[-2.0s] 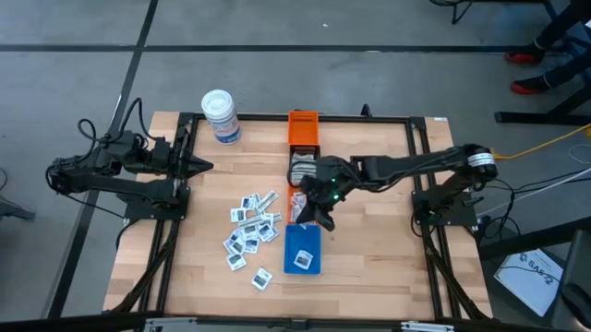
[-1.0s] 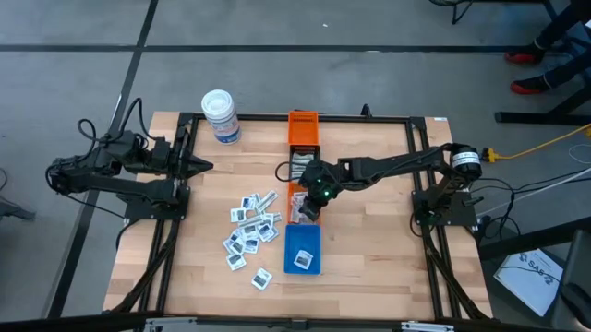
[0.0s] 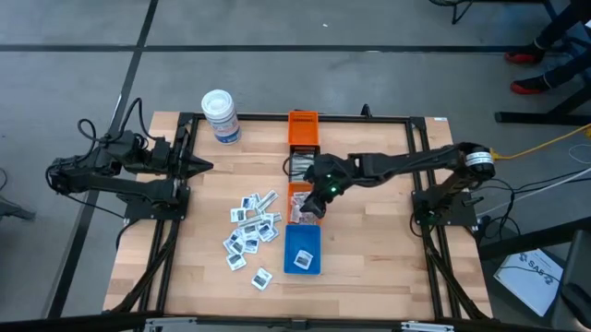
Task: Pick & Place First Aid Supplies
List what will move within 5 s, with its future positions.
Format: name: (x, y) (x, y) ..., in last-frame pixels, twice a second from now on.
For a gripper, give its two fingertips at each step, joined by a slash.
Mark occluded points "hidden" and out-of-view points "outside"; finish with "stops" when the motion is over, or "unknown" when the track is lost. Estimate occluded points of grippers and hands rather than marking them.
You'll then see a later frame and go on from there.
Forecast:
robot's right gripper: (301, 209)/(304, 202) (315, 206)/(318, 198) (310, 197)/(314, 189) (311, 204)/(313, 195) (346, 205)/(347, 193) (368, 200)/(371, 191) (362, 205)/(360, 195) (369, 210)/(365, 199) (373, 201)/(371, 188) stops

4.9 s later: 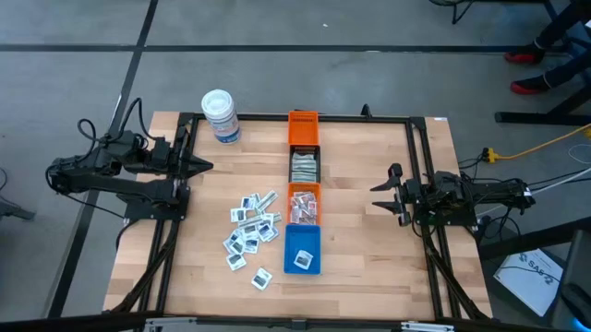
robot's left gripper: (214, 166)/(214, 167) (213, 162)/(213, 163) (211, 176)/(211, 176) (233, 201)/(232, 203) (239, 218)/(238, 220) (233, 250)/(232, 251) (231, 269)/(227, 272) (238, 272)/(235, 282) (240, 263)/(242, 273) (240, 262)/(242, 271) (240, 263)/(240, 264)

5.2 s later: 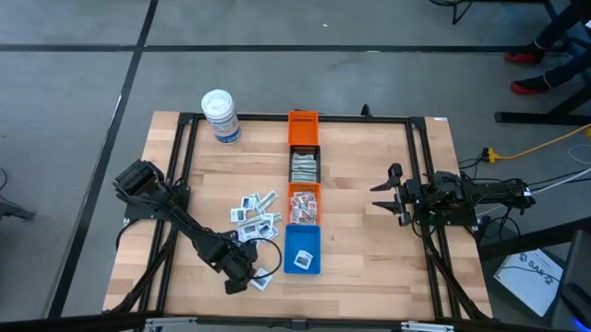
white square wipe packet: hidden hidden (259, 278) (273, 276) (288, 260) (304, 246) (305, 243) (304, 242) (304, 242) hidden (304, 242)
robot's left gripper: (240, 264)/(240, 264) (242, 273)/(242, 273) (258, 280)/(258, 281) (278, 281)/(278, 281) (291, 262)/(291, 262) (309, 249)/(309, 249) (308, 246)/(308, 246) (306, 244)/(306, 246) (311, 240)/(308, 249) (305, 247)/(300, 256) (278, 274)/(271, 283)

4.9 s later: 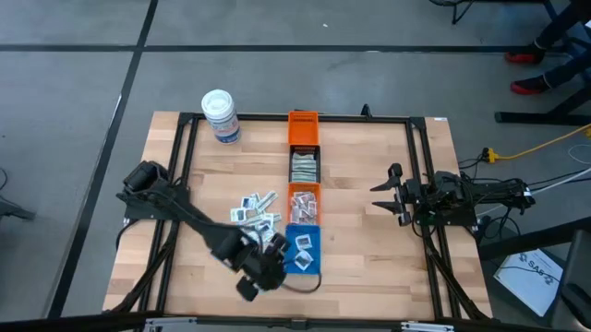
robot's left gripper: (284, 268)/(277, 276) (261, 295)/(254, 302) (258, 291)/(251, 298) (260, 281)/(255, 288) (264, 278)/(259, 284) (262, 281)/(262, 282) (254, 288)/(254, 288) (256, 285)/(256, 286) (259, 276)/(252, 287) (260, 272)/(253, 287) (260, 271)/(254, 286)

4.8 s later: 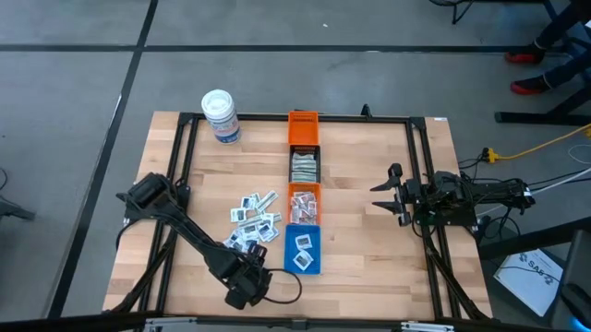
white square wipe packet: hidden hidden hidden hidden hidden (279, 278) (295, 261) (310, 244) (306, 254) (300, 256) (298, 256)
robot's left gripper: (261, 271)/(254, 286) (260, 271)/(253, 286) (259, 276)/(255, 284) (255, 283)/(255, 283) (261, 283)/(261, 283) (284, 281)/(284, 282) (309, 252)/(309, 253) (314, 247)/(314, 248) (310, 254)/(310, 257) (314, 237)/(314, 246) (295, 228)/(295, 236)

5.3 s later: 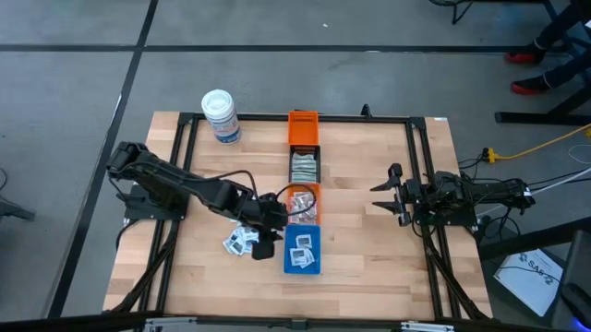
robot's left gripper: (283, 231)/(283, 238) (270, 242)/(269, 249) (251, 258)/(249, 264) (251, 266)/(249, 271) (238, 255)/(237, 261) (237, 257)/(235, 263) (246, 247)/(245, 252) (265, 232)/(263, 239) (270, 224)/(270, 237) (269, 228)/(267, 241) (266, 233)/(264, 244)

